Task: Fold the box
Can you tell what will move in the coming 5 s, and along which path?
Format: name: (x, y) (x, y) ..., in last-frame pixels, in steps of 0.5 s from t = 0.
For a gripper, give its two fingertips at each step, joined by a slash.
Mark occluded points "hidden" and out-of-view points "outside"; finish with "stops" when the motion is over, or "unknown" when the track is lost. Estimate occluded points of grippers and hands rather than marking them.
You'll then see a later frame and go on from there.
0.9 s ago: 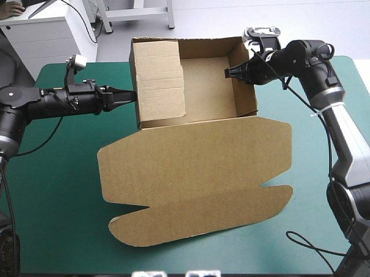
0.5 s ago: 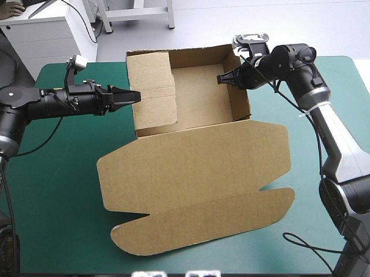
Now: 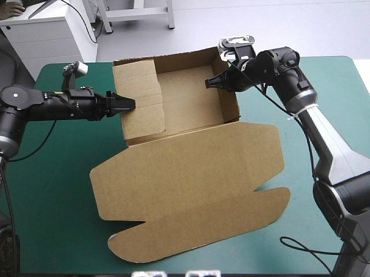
brown cardboard box: (186, 158) (185, 157) (182, 161) (185, 177) (188, 188) (188, 192) (187, 194) stops
left gripper: (135, 103)/(134, 106) (138, 107)/(133, 109) (134, 110)/(130, 111) (137, 121)/(133, 122) (144, 131)/(137, 131) (148, 136)/(139, 136) (149, 133)/(137, 132) (136, 126)/(124, 125) (112, 130)/(99, 129) (89, 181)/(76, 179) (86, 220)/(70, 217)
right gripper: (222, 85)/(226, 84) (220, 86)/(224, 85) (223, 91)/(227, 91) (226, 106)/(230, 105) (227, 118)/(233, 117) (226, 123)/(234, 123) (227, 115)/(241, 114) (231, 106)/(245, 105) (234, 110)/(249, 109) (228, 125)/(242, 124) (229, 130)/(236, 129)

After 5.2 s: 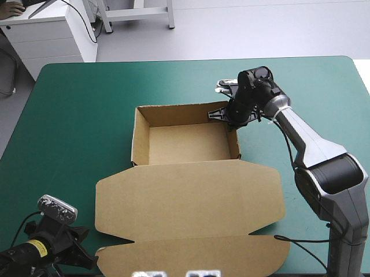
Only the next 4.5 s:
brown cardboard box: (190, 196) (243, 179) (306, 179) (320, 182) stops
left gripper: (87, 231)/(71, 228) (88, 231)/(71, 228) (89, 229)/(72, 226) (90, 226)/(73, 223) (93, 220)/(75, 216) (96, 216)/(77, 211) stops
right gripper: (230, 130)/(234, 129) (286, 116)/(290, 116) (361, 123)/(365, 124) outside outside (333, 155)/(353, 156) (318, 212)/(339, 212) (312, 227)/(333, 226) stops

